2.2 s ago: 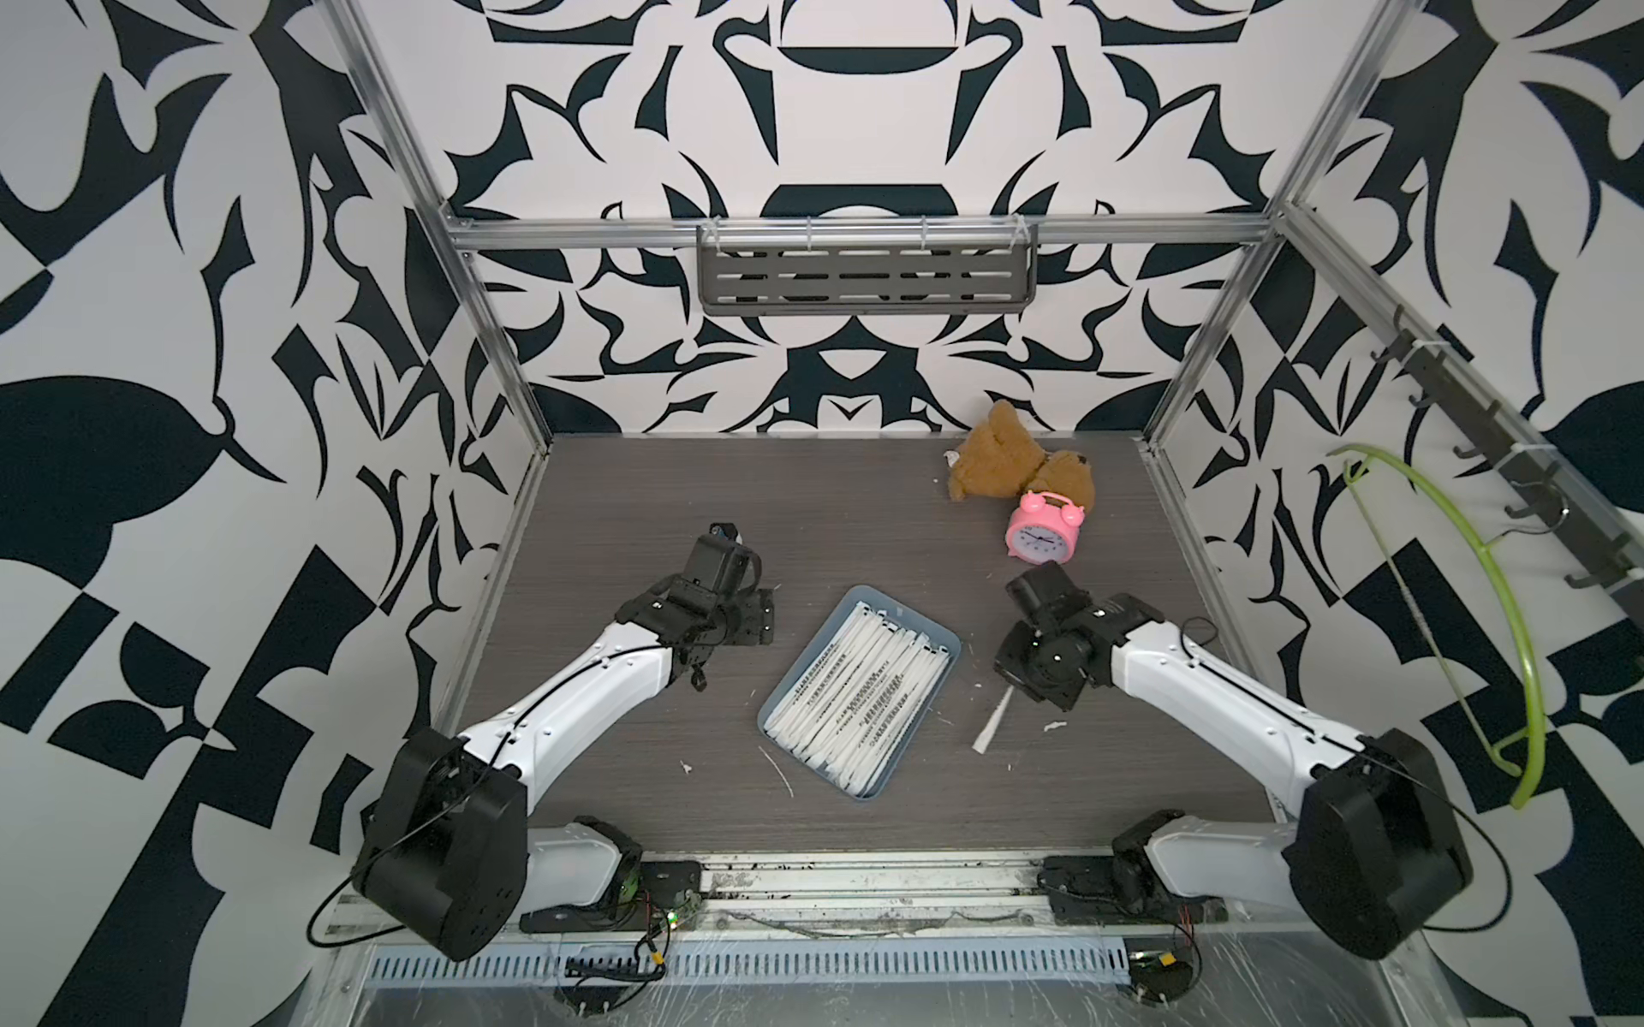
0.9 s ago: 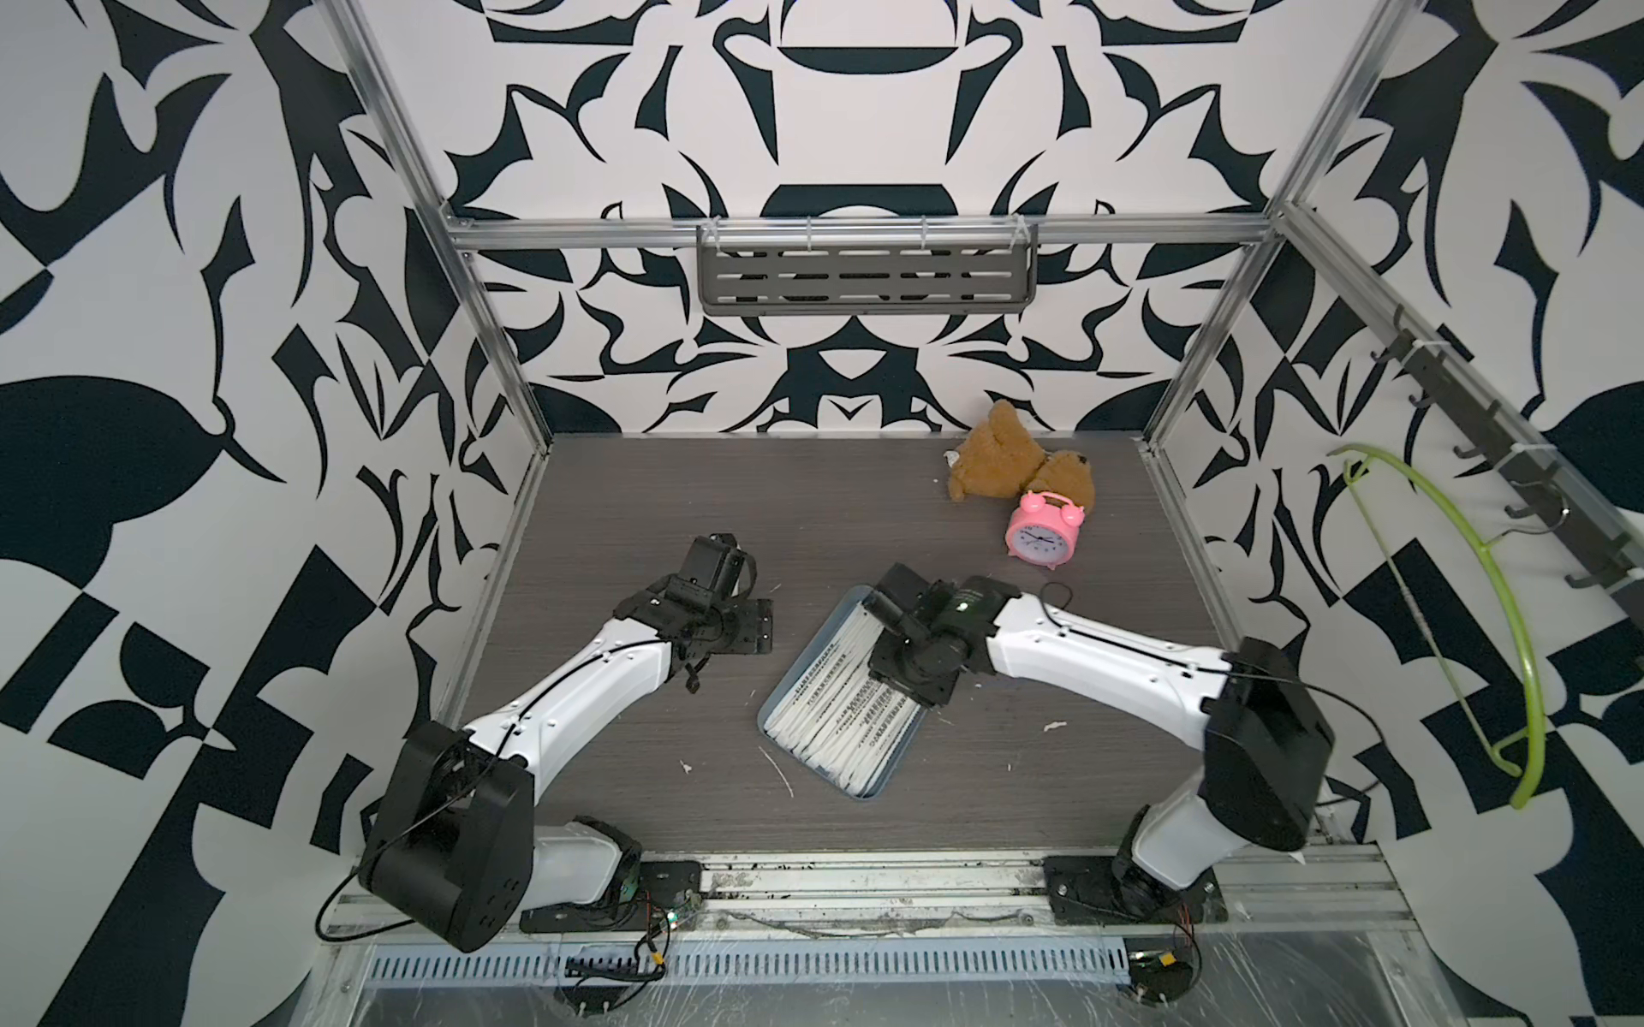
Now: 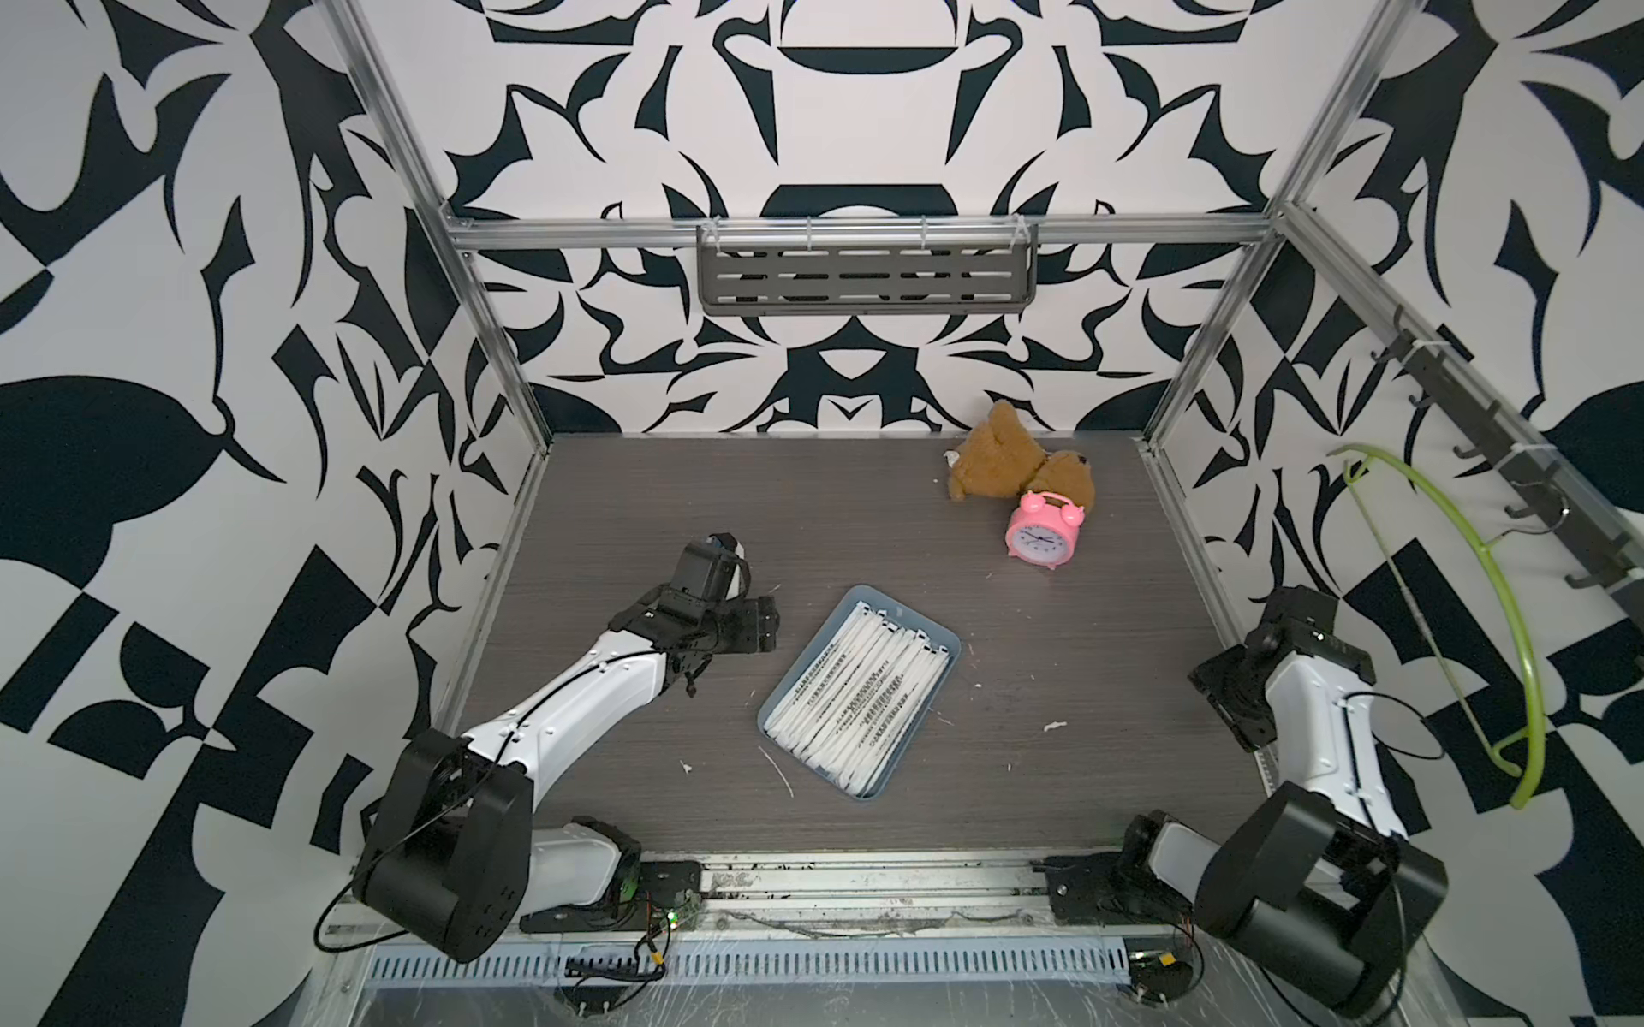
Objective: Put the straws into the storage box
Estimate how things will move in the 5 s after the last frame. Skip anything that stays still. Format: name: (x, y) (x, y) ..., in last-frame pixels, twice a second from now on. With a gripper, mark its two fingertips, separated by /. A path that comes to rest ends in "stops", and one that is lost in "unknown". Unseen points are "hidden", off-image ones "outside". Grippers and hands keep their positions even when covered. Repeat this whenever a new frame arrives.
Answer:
white paper-wrapped straw: (1264, 768) (1264, 768) (1264, 768) (1264, 768) (1262, 766) (1244, 762) (1222, 760) (1192, 729) (1164, 720) (1123, 692) (1125, 689)
robot's right gripper: (1208, 692)/(1238, 731) (1264, 713)/(1284, 752) (1273, 761)/(1286, 797) (1255, 776)/(1264, 807) (1284, 779)/(1291, 811) (1255, 780)/(1261, 806) (1165, 720)/(1177, 744) (1251, 762)/(1260, 790) (1154, 737)/(1167, 759) (1124, 686)/(1151, 717) (1106, 681)/(1131, 703)

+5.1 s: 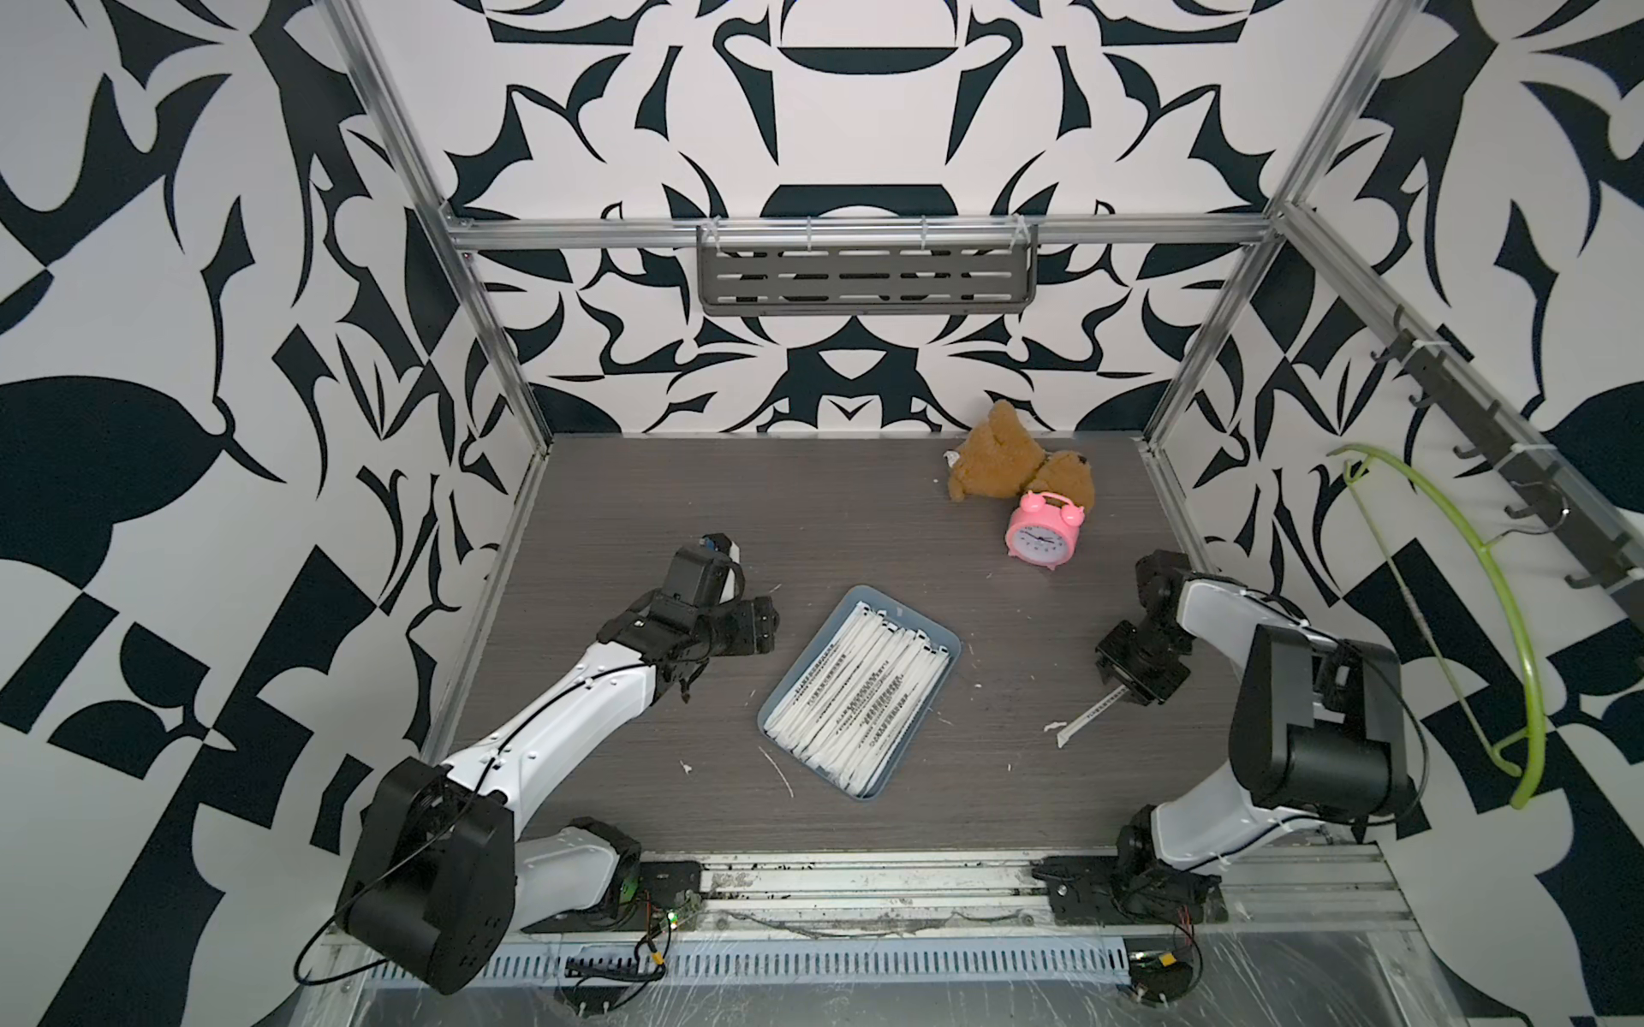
white paper-wrapped straw: (1125, 688) (1062, 683) (987, 679) (885, 686) (866, 693) stops
robot's left gripper: (726, 622)/(776, 619) (725, 622)/(776, 620) (718, 626)/(769, 623) (714, 628)/(766, 624) (713, 630)/(765, 626) (711, 626)/(762, 622) (641, 592)/(711, 585) (555, 600)/(626, 580) (581, 594)/(643, 584) (615, 583)/(679, 578) (608, 583)/(671, 574)
robot's right gripper: (1107, 682)/(1126, 699) (1096, 697)/(1099, 700) (993, 659)/(993, 659) (879, 673)/(879, 673) (868, 688)/(871, 691) (867, 681)/(883, 692) (936, 608)/(977, 611) (1156, 615)/(1191, 632) (1092, 598)/(1119, 604) (1049, 592)/(1089, 594) (1037, 591)/(1099, 593)

